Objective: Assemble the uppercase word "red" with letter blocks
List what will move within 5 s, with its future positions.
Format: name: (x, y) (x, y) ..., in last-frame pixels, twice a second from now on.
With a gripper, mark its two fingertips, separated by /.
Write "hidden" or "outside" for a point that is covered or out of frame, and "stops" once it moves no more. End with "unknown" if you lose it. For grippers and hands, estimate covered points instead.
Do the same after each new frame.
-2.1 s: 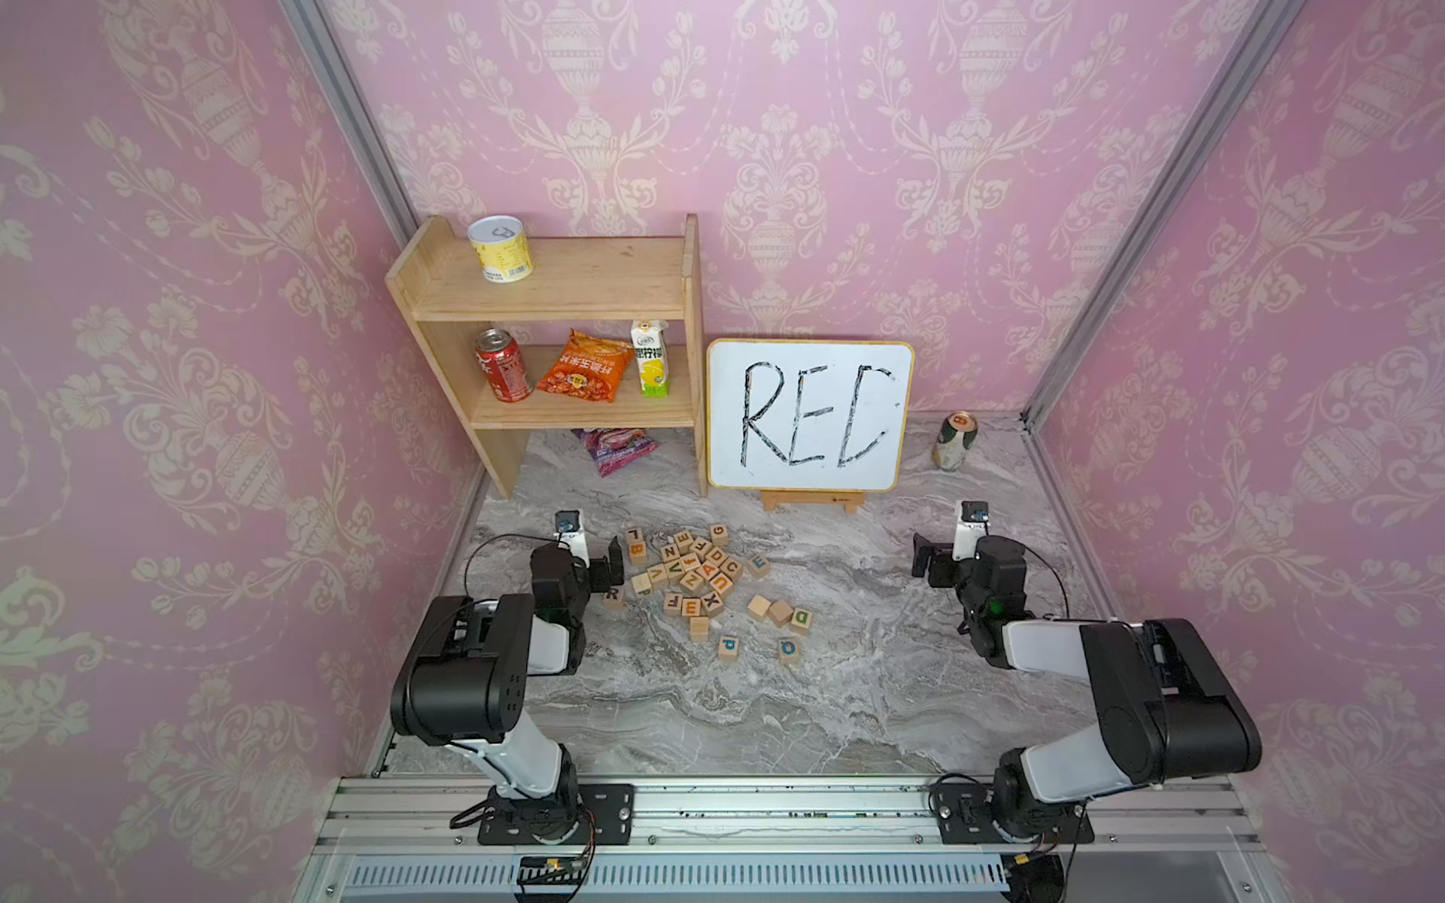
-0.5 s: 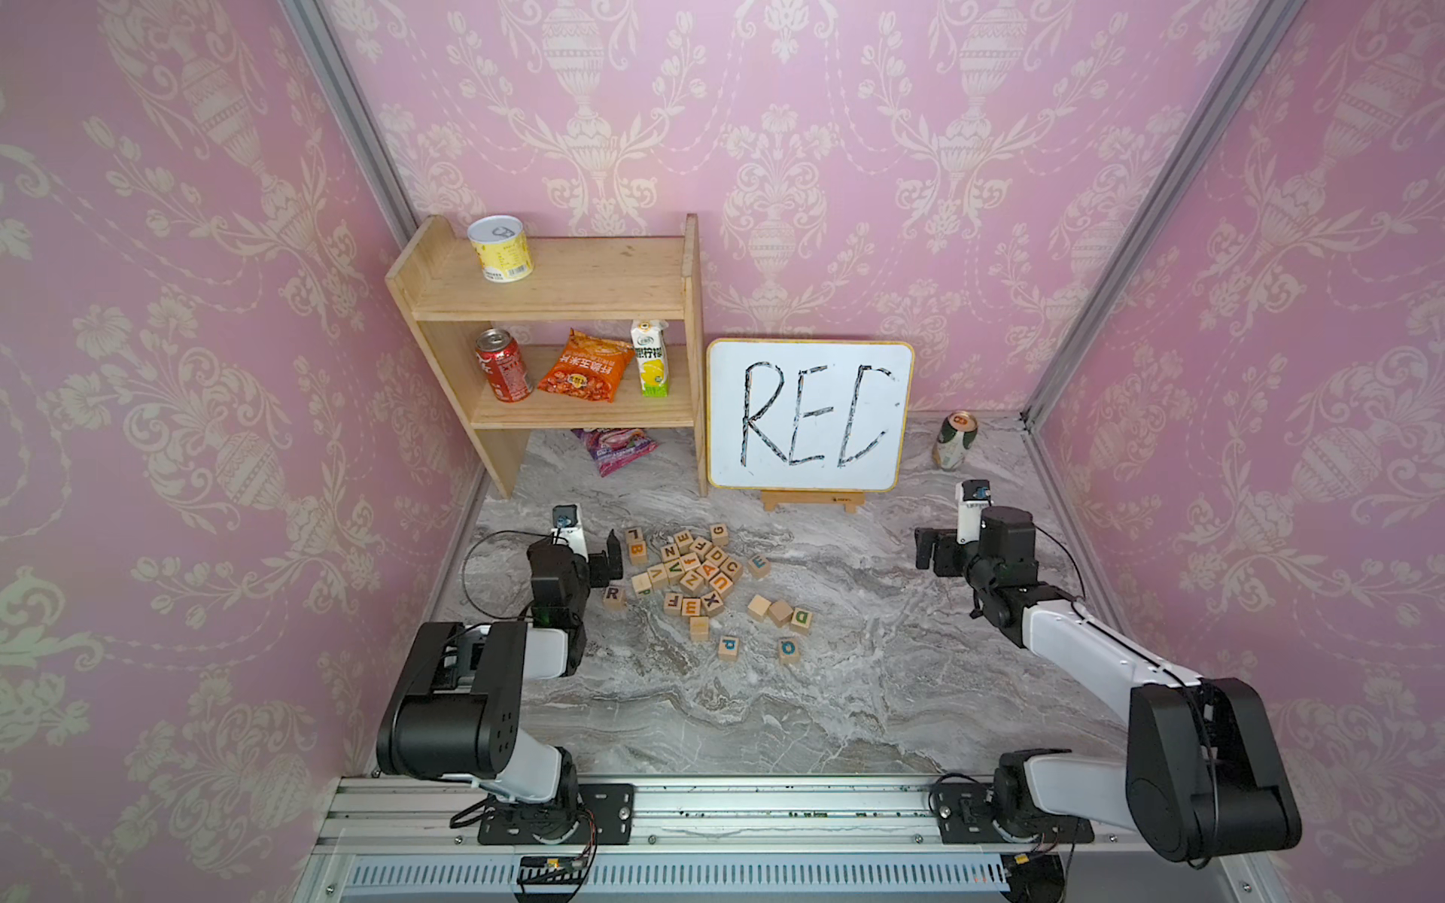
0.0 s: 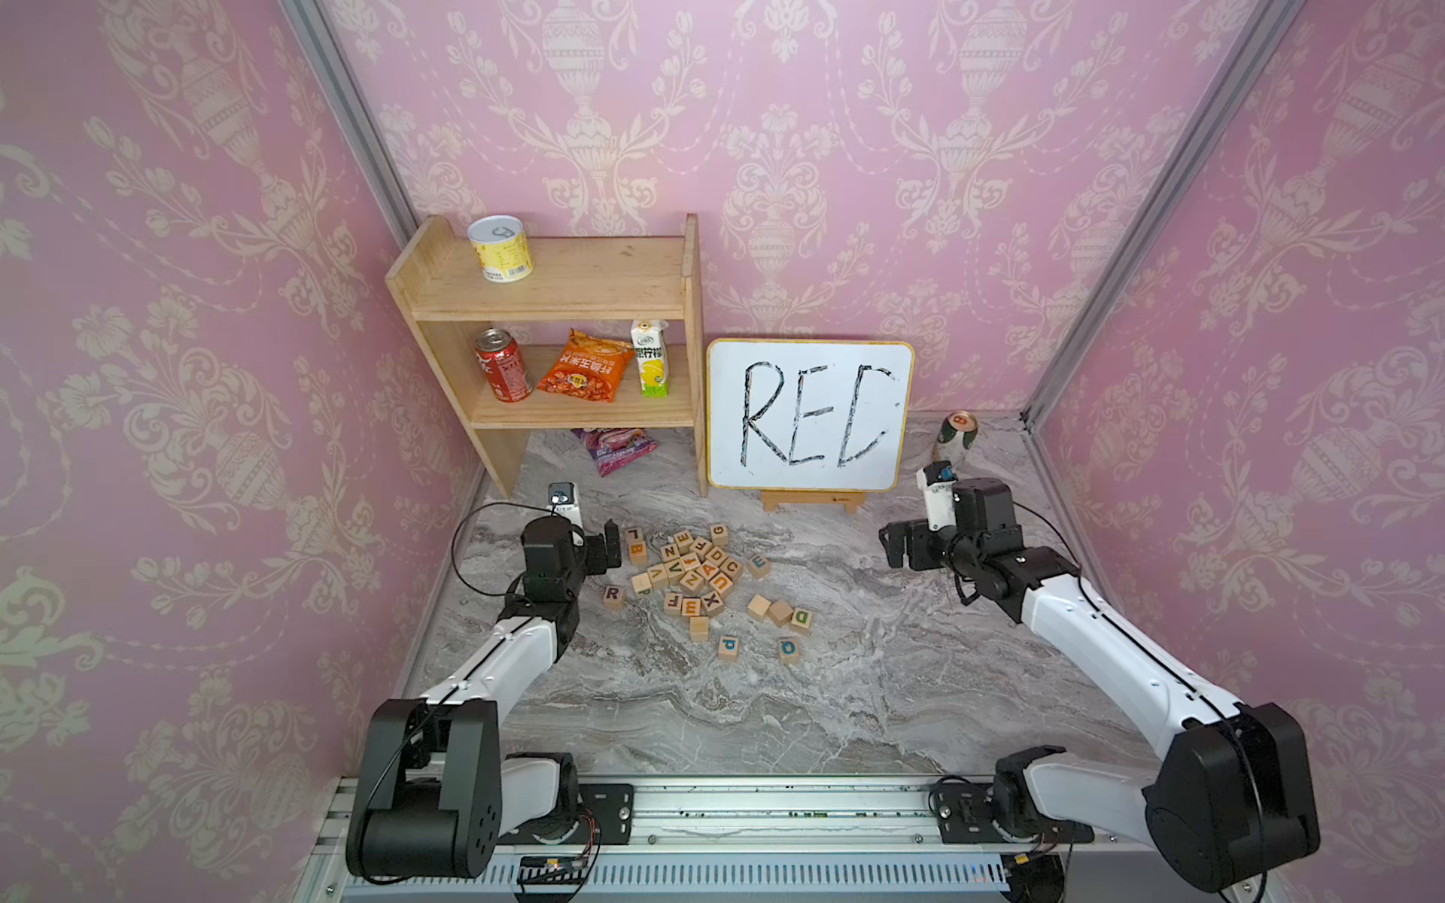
robot's left gripper: (554, 527)/(611, 524) (557, 561)/(615, 554) (564, 585)/(622, 579) (557, 585)/(617, 582) (570, 583)/(629, 582) (590, 594)/(627, 593) (595, 598)/(627, 597) stops
robot's right gripper: (880, 533)/(934, 526) (837, 540)/(890, 527) (793, 556)/(848, 537) (763, 541)/(820, 522) (756, 558)/(813, 537) (752, 579)/(808, 556) (752, 583)/(808, 559) (744, 579)/(800, 556) (743, 578)/(799, 555) (746, 580)/(802, 555) (754, 594)/(809, 569)

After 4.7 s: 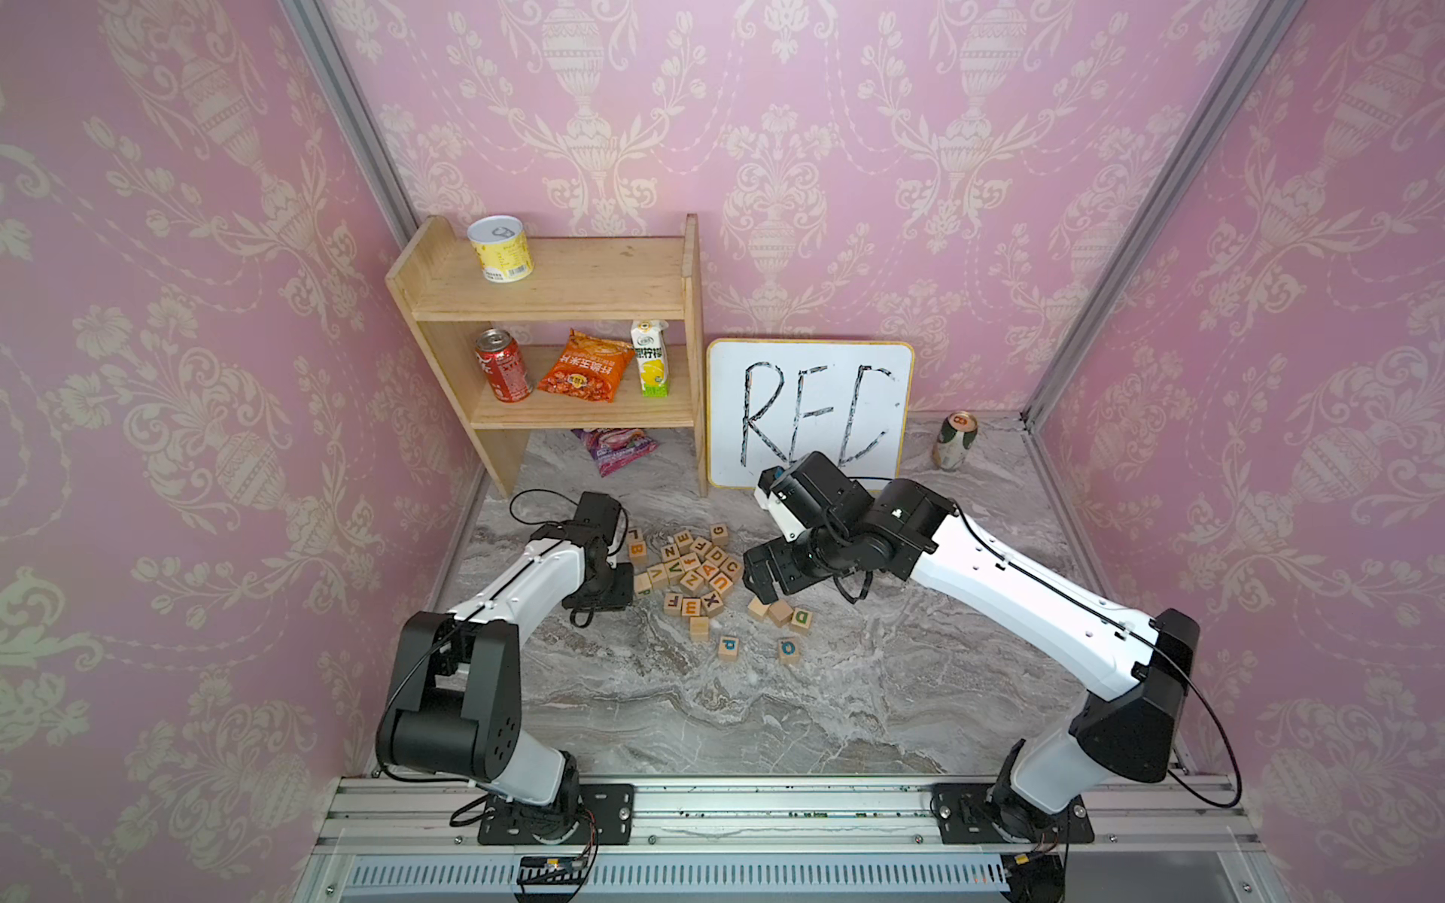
robot's left gripper: (603, 603)/(621, 602) (609, 605)/(628, 603) (637, 618)/(657, 616) (674, 638)/(694, 637) (698, 663)/(718, 663) (713, 687)/(733, 686) (727, 695)/(746, 694) (728, 696)/(754, 696) (712, 691)/(772, 694) (711, 676)/(770, 677) (692, 638)/(751, 636)
robot's right gripper: (746, 581)/(802, 556) (763, 603)/(818, 578) (782, 623)/(837, 598) (792, 643)/(847, 623) (803, 663)/(858, 639) (813, 673)/(868, 649) (827, 680)/(881, 656) (828, 679)/(883, 656) (828, 677)/(883, 655) (825, 669)/(880, 646) (817, 646)/(873, 624)

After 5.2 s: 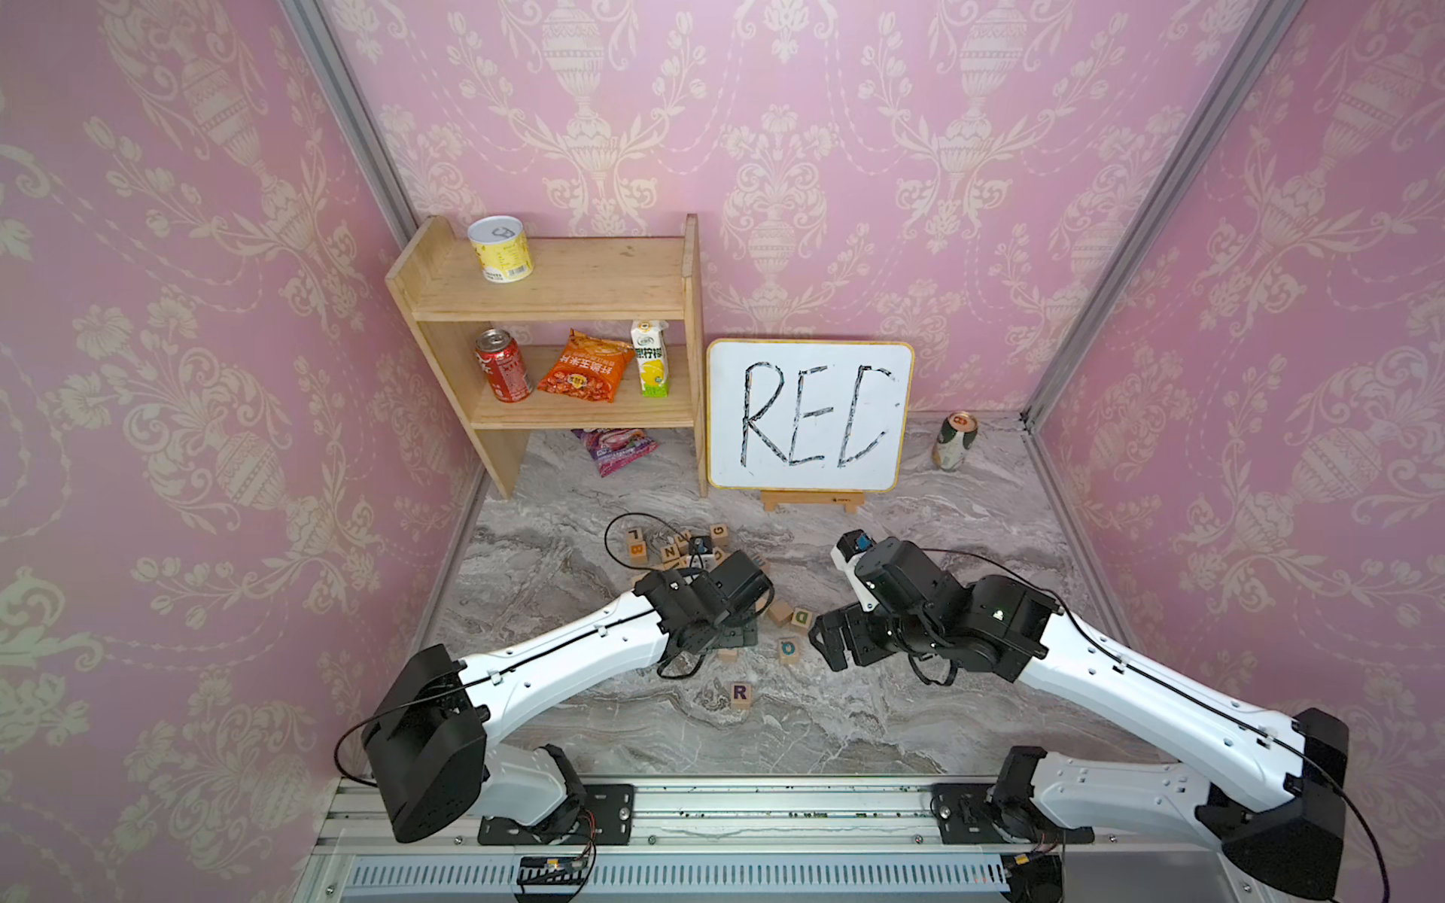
robot's left gripper: (682, 625)/(742, 621) (682, 595)/(740, 586) (716, 586)/(768, 568) (732, 577)/(769, 551) (748, 560)/(773, 543) (744, 563)/(770, 546) (749, 567)/(769, 555) (753, 568)/(768, 560) (746, 568)/(762, 563) (752, 576)/(770, 572) (753, 607)/(772, 605)
robot's right gripper: (811, 636)/(867, 614) (799, 616)/(853, 595) (804, 605)/(857, 585) (814, 588)/(867, 572) (820, 580)/(872, 566) (821, 571)/(872, 561) (820, 568)/(871, 559) (821, 563)/(873, 555) (827, 567)/(879, 561) (824, 598)/(876, 589) (823, 623)/(877, 613)

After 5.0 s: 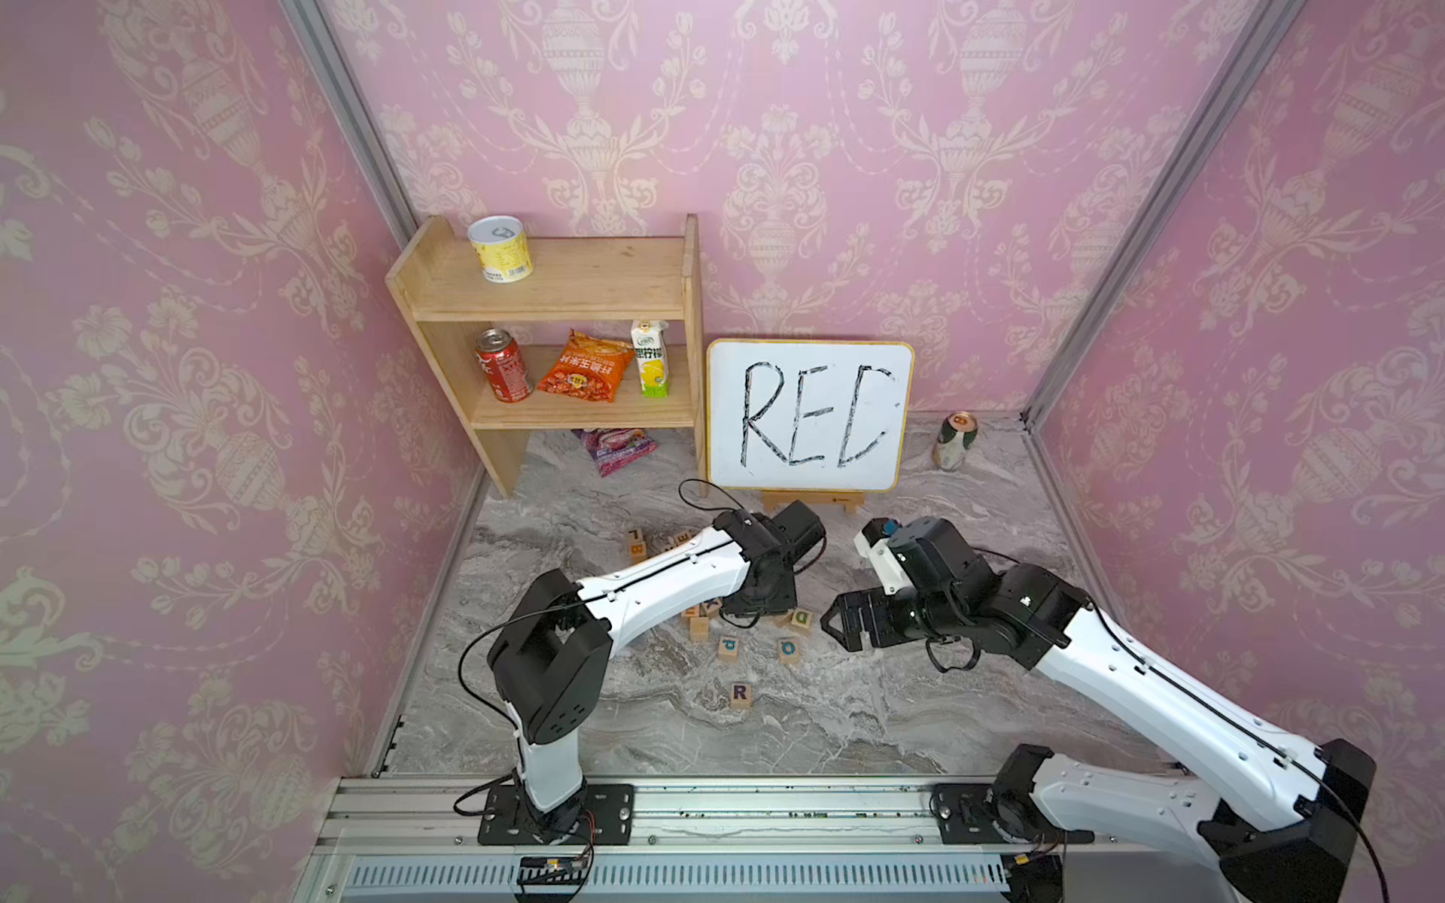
robot's left gripper: (753, 607)/(772, 605) (749, 639)/(768, 639) (754, 664)/(774, 664) (763, 685)/(783, 685) (767, 695)/(786, 695) (767, 697)/(786, 697) (763, 697)/(790, 697) (763, 686)/(797, 687) (756, 662)/(810, 664) (758, 632)/(819, 625) (785, 636)/(826, 615)
robot's right gripper: (823, 623)/(877, 613) (823, 651)/(878, 639) (830, 676)/(885, 662) (841, 696)/(896, 679) (853, 699)/(907, 682) (858, 698)/(913, 681) (860, 696)/(916, 680) (860, 694)/(916, 678) (861, 687)/(918, 669) (863, 668)/(922, 652) (861, 657)/(919, 640)

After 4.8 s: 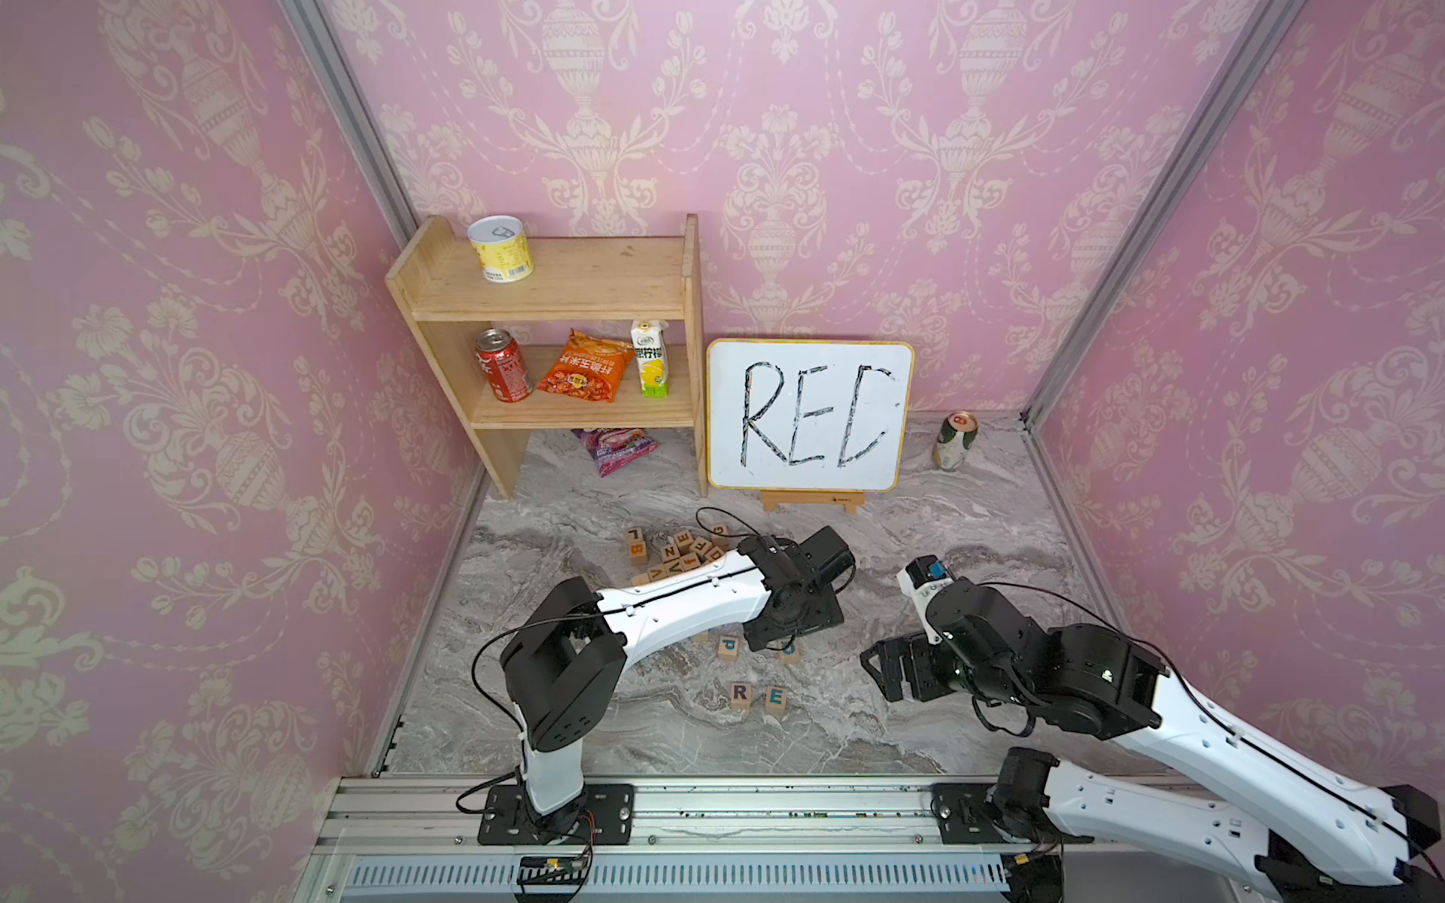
robot's left gripper: (769, 636)/(825, 618) (792, 627)/(821, 604) (801, 627)/(822, 605) (796, 623)/(814, 603) (797, 619)/(811, 605) (789, 606)/(806, 598) (777, 606)/(795, 607) (784, 600)/(801, 610) (799, 618)/(810, 634) (821, 652)/(830, 671) (832, 682)/(839, 703)
robot's right gripper: (863, 659)/(921, 643) (861, 656)/(918, 637) (865, 652)/(923, 634) (868, 650)/(926, 633) (871, 649)/(929, 633) (871, 650)/(928, 634) (874, 654)/(931, 638) (878, 659)/(934, 644) (888, 665)/(944, 653) (909, 681)/(963, 674) (922, 695)/(976, 691)

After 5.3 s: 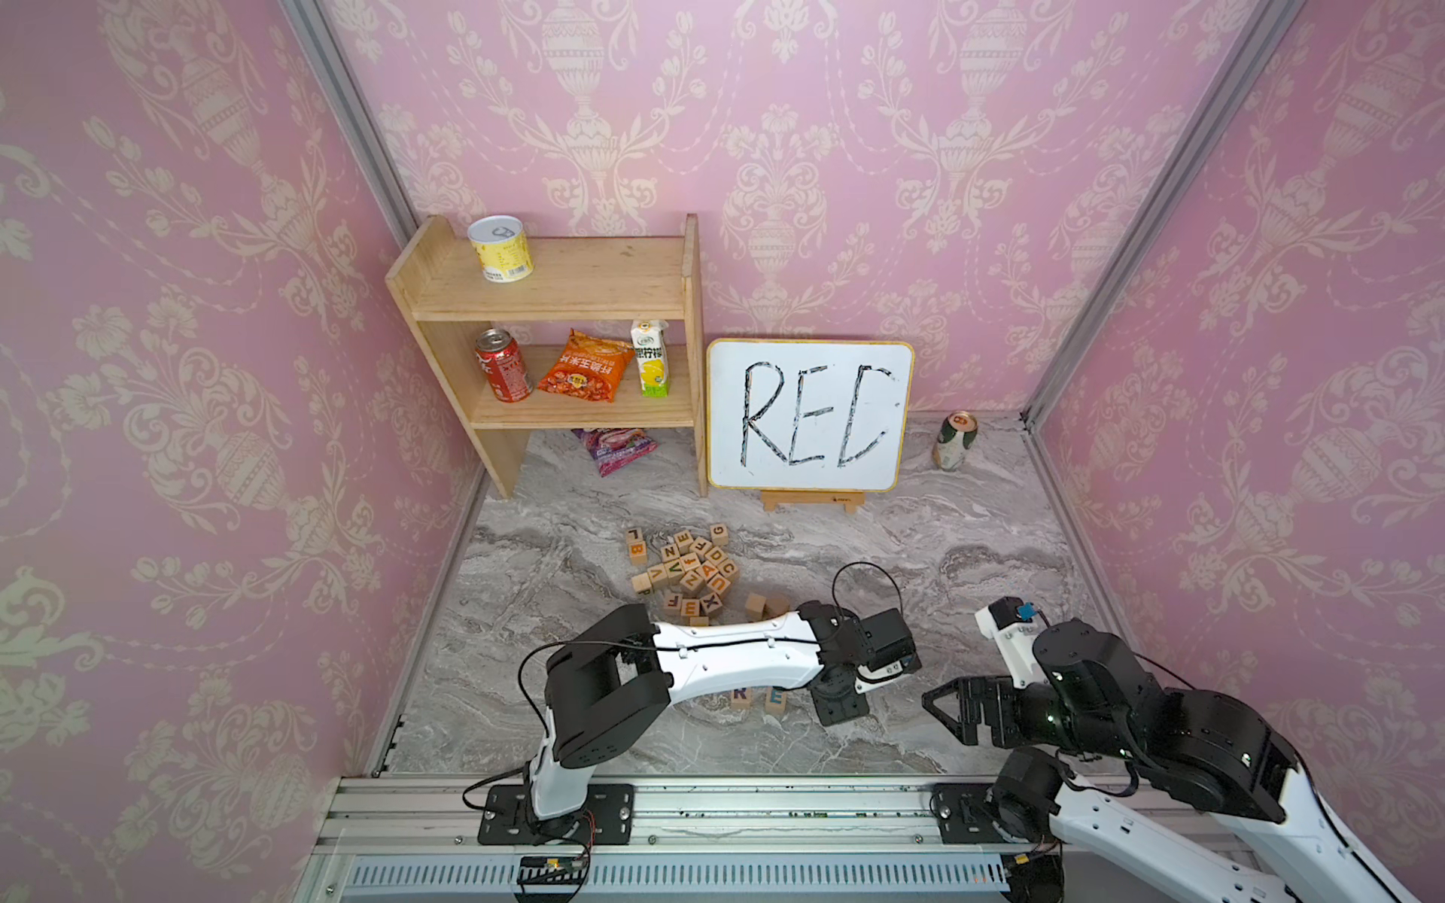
robot's left gripper: (834, 685)/(841, 707) (827, 686)/(836, 714) (824, 677)/(837, 718) (818, 658)/(850, 716) (808, 657)/(854, 706) (769, 667)/(821, 707) (727, 675)/(781, 711) (693, 678)/(748, 714) (670, 681)/(726, 717) stops
robot's right gripper: (923, 700)/(977, 695) (923, 700)/(977, 696) (923, 700)/(977, 696) (914, 696)/(968, 692) (898, 691)/(952, 683) (877, 687)/(932, 677) (854, 695)/(908, 683) (829, 704)/(883, 689) (818, 700)/(860, 688) (817, 696)/(841, 690) (813, 693)/(830, 690)

